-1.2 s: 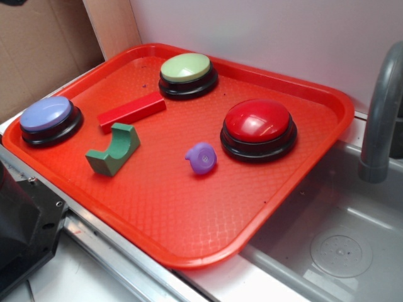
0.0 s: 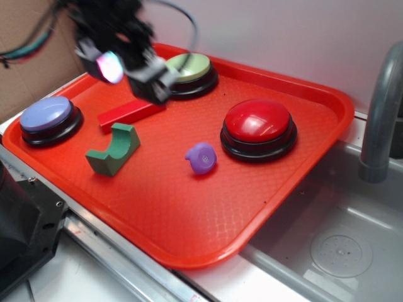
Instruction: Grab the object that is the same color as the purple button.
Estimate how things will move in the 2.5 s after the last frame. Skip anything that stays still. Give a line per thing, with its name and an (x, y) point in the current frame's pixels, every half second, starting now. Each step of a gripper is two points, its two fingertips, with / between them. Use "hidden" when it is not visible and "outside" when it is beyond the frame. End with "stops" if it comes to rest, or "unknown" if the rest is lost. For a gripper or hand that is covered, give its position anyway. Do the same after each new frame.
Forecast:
small purple toy duck: (201, 159) (202, 159) (202, 160) (197, 153) (188, 140) (147, 90)
robot's right gripper: (114, 83)/(153, 97) (166, 131)/(206, 149) (191, 155)/(229, 176) (201, 157)/(226, 171) (188, 141)/(211, 152) (136, 86)/(162, 93)

